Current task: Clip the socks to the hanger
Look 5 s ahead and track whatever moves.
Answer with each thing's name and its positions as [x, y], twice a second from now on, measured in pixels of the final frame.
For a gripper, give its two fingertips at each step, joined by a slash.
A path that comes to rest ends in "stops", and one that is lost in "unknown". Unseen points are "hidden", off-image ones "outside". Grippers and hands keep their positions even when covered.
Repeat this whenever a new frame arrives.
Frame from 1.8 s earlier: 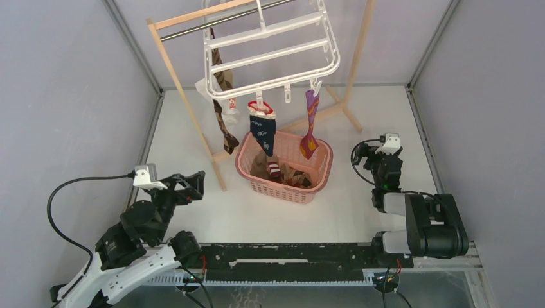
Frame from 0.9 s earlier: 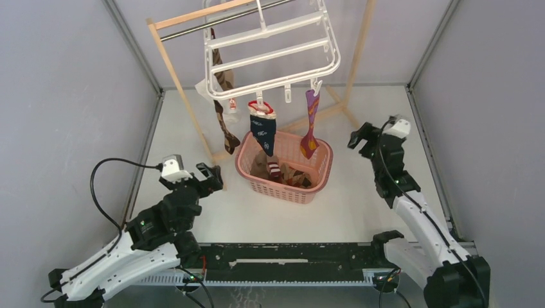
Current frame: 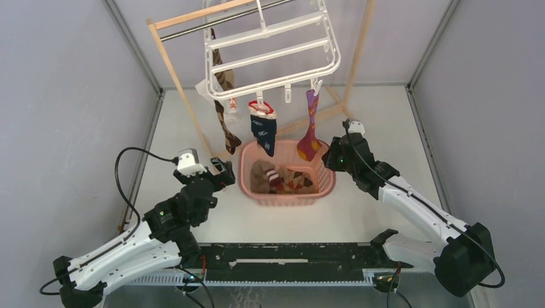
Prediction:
pink laundry basket: [286, 173] [337, 159] [382, 160] [394, 160] [398, 160] stops
brown sock with maroon and white striped cuff: [266, 177] [319, 160] [366, 157] [379, 155] [380, 156] [379, 156] hidden hidden hidden hidden hidden
robot's left gripper: [205, 169]/[229, 162] [202, 168]/[227, 161] [202, 168]/[227, 161] [200, 170]/[225, 164] [210, 178]/[233, 169] [213, 185]/[234, 172] [213, 187]/[233, 174] [211, 193]/[231, 180] [212, 196]/[232, 183] [207, 186]/[226, 172] [201, 175]/[219, 160]
robot's right gripper: [324, 158]/[328, 158] [377, 155]/[381, 157] [423, 180]/[426, 184] [427, 179]/[433, 194] [411, 139]/[426, 157] [345, 117]/[353, 120] [325, 109]/[333, 111] [311, 106]/[312, 106] [309, 111]/[309, 111] [310, 114]/[310, 114] [312, 119]/[312, 119]

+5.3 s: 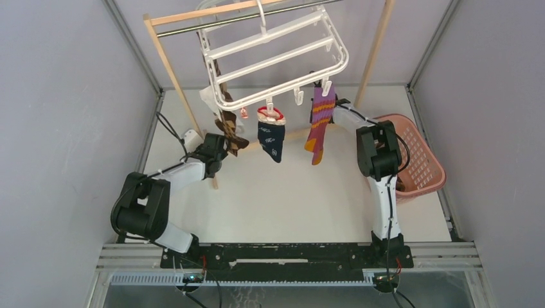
white plastic clip hanger: [272, 54] [270, 55] [267, 54] [265, 53] [263, 52] [262, 52] [261, 52] [261, 52] [261, 50] [261, 46] [262, 45]
robot's left gripper: [199, 169]/[216, 154] [198, 163]/[215, 148] [196, 155]/[212, 139] [186, 150]/[201, 131] [188, 162]/[204, 144] [207, 155]/[226, 148] [232, 149]/[250, 157] [238, 150]/[256, 161] [237, 151]/[254, 163] [228, 155]/[244, 167] [222, 157]/[240, 167]
robot's right gripper: [313, 123]/[313, 123] [309, 126]/[309, 126] [308, 127]/[308, 127] [327, 111]/[327, 111] [348, 124]/[348, 124] [343, 105]/[363, 101] [319, 106]/[334, 95] [312, 96]/[322, 85] [270, 125]/[277, 112] [227, 124]/[230, 116] [198, 116]/[205, 99]

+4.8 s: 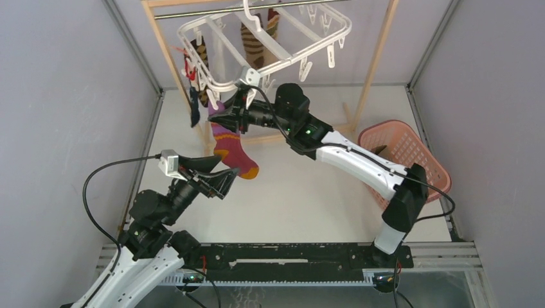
white plastic clip hanger: [261, 43] [263, 46] [265, 49] [268, 51] [270, 53] [268, 53] [264, 52] stops
robot's left gripper: [222, 155]/[239, 166] [224, 156]/[242, 165] [239, 144]/[256, 154] [234, 143]/[250, 156] [228, 144]/[245, 156] [225, 145]/[243, 157] [212, 150]/[228, 162] [233, 143]/[249, 157] [292, 125]/[310, 145] [294, 113]/[322, 126] [277, 115]/[305, 127]
robot's right gripper: [210, 115]/[212, 110] [207, 133]/[213, 113] [258, 153]/[264, 131] [258, 128]/[262, 118] [275, 103]/[285, 92] [229, 129]/[236, 117] [201, 147]/[211, 122] [250, 186]/[257, 156] [336, 98]/[353, 88] [350, 95]/[366, 87] [322, 97]/[338, 85]

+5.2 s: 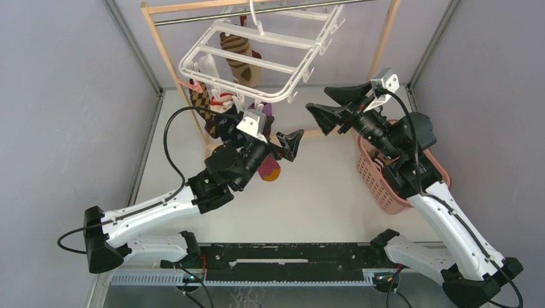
robot's left gripper: [274, 117]/[302, 129] [270, 121]/[298, 132] [266, 122]/[293, 133] [264, 122]/[292, 133] [263, 122]/[290, 133] [262, 121]/[289, 133] [260, 110]/[286, 124] [268, 95]/[295, 106] [273, 94]/[290, 100] [282, 97]/[283, 97] [281, 95]/[281, 95]
robot's right gripper: [307, 104]/[324, 88] [289, 110]/[305, 93] [281, 106]/[296, 89] [280, 102]/[292, 89] [281, 99]/[285, 94] [285, 102]/[285, 102] [284, 107]/[284, 106] [281, 108]/[282, 107] [279, 110]/[279, 109] [277, 111]/[280, 108] [273, 119]/[282, 106]

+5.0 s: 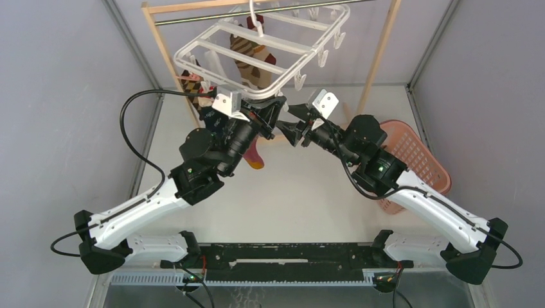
robot's left gripper: [281, 95]/[281, 95] [280, 95]/[280, 95] [275, 96]/[280, 98] [255, 92]/[276, 102] [262, 93]/[284, 107] [264, 92]/[283, 104] [264, 92]/[281, 102] [277, 99]/[278, 100] [275, 97]/[276, 97] [278, 99]/[278, 99] [276, 104]/[276, 104]
robot's right gripper: [273, 120]/[283, 107] [273, 107]/[275, 104] [272, 109]/[274, 105] [272, 111]/[274, 107] [271, 111]/[273, 108] [271, 114]/[273, 111] [270, 115]/[272, 111] [270, 114]/[272, 111] [291, 133]/[305, 114] [375, 116]/[397, 125] [378, 144]/[393, 160]

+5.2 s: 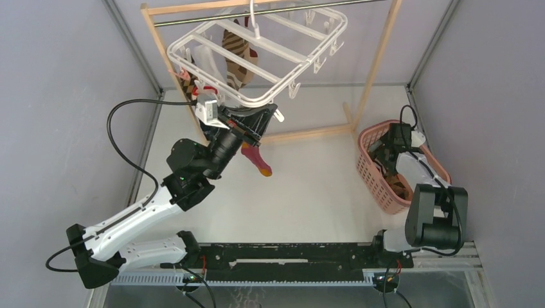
brown sock with maroon and white striped cuff: [381, 159] [380, 149] [379, 137] [369, 128] [326, 136] [300, 154] [299, 154] [299, 155] [302, 156] [300, 146] [297, 134]
robot's right gripper: [374, 152]/[388, 167] [382, 151]/[382, 151] [392, 136]/[392, 136] [381, 115]/[381, 115] [322, 125]/[322, 125] [302, 137]/[320, 137] [304, 159]/[316, 159] [301, 163]/[313, 163] [308, 164]/[308, 164] [315, 133]/[315, 133] [292, 125]/[292, 125]

